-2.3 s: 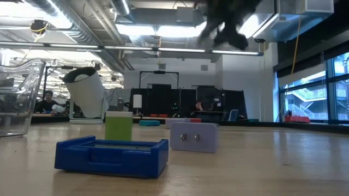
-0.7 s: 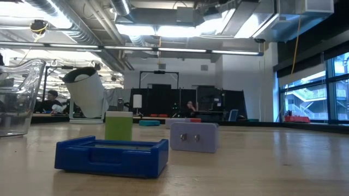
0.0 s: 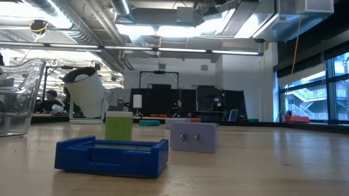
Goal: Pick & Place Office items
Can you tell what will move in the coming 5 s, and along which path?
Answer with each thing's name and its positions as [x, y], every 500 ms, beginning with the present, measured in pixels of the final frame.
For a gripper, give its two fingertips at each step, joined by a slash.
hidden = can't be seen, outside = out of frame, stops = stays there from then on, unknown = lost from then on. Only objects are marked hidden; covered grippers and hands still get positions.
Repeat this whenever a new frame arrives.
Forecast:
robot's left gripper: outside outside outside outside outside outside outside outside outside outside [52, 10]/outside
robot's right gripper: outside outside outside outside outside outside/[221, 14] [211, 4]/[214, 30] stops

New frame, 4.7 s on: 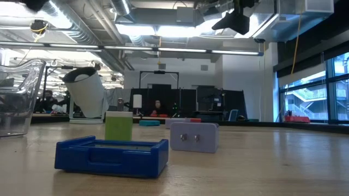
green and white charger: [119, 127] [119, 127] [119, 127] [119, 127] [119, 127] [120, 127] [154, 92] hidden hidden hidden hidden
robot's left gripper: outside [101, 4]/outside [137, 31]/[140, 14] [125, 101]/[116, 100] [122, 118]/[114, 120] [125, 122]/[120, 124] [155, 92]/[154, 91] [178, 9]/[182, 5] outside outside outside
robot's right gripper: [210, 3]/[213, 29] [210, 2]/[214, 29] outside/[216, 22] outside/[217, 21] outside/[216, 23] outside/[216, 23] outside/[215, 23] outside/[214, 24] outside/[212, 24] stops

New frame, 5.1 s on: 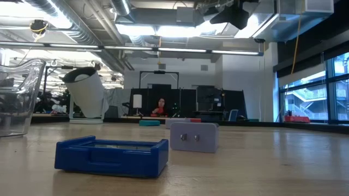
robot's left gripper: outside outside outside outside outside outside outside outside outside [184, 16]/outside [192, 70]/[185, 57]
robot's right gripper: outside/[211, 23] outside/[211, 23] outside/[209, 22] outside/[208, 20] outside/[207, 22] outside/[207, 22] outside/[208, 22] outside/[208, 23] outside/[208, 23] [215, 8]/[215, 30] [222, 15]/[222, 37]

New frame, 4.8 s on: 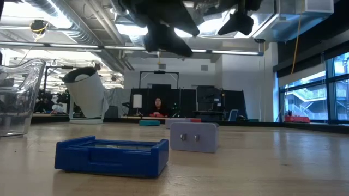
lavender wall charger: [194, 137] [194, 137] [194, 137] [195, 137] [198, 137] [201, 137] [205, 121] [216, 41] hidden hidden hidden
robot's left gripper: [191, 53]/[197, 33] [202, 84]/[194, 75] [207, 103]/[200, 96] [208, 105]/[195, 103] [201, 115]/[190, 114] [204, 129]/[196, 132] [204, 125]/[201, 127] [209, 44]/[215, 34] outside outside outside
robot's right gripper: [219, 12]/[219, 34] [224, 17]/[224, 38] [224, 17]/[224, 38] [224, 17]/[224, 38] [224, 17]/[224, 38] [224, 17]/[224, 38] [224, 17]/[224, 38] [224, 17]/[224, 38] [222, 21]/[224, 39] stops

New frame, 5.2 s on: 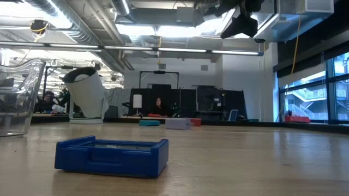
robot's left gripper: outside outside outside outside outside outside outside outside [107, 13]/outside [118, 22]/[121, 3] [118, 21]/outside
robot's right gripper: [218, 17]/[222, 38] [212, 22]/[222, 41] [211, 24]/[222, 42] [212, 26]/[222, 42] [211, 25]/[222, 42] [211, 25]/[222, 42] [211, 25]/[222, 42] [211, 25]/[222, 42] [207, 4]/[215, 27] outside/[181, 17] outside/[152, 45]

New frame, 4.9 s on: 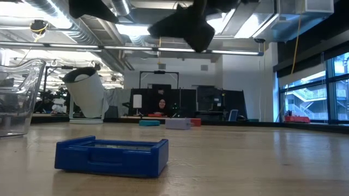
blue plastic case: [112, 157] [112, 157] [112, 157] [110, 156] [108, 139] [128, 89] hidden hidden hidden hidden [302, 2]
robot's left gripper: [118, 22]/outside [120, 17]/outside [116, 7]/outside [118, 8]/outside [119, 9]/outside [119, 9]/outside [120, 9]/outside [122, 9]/outside [124, 12]/outside [129, 27]/[144, 14] [133, 33]/[147, 21]
robot's right gripper: outside/[156, 33] [157, 71]/[155, 95] [158, 137]/[156, 135] [149, 177]/[159, 158] [153, 173]/[159, 166] [163, 77]/[173, 89] outside outside outside outside/[247, 6] outside

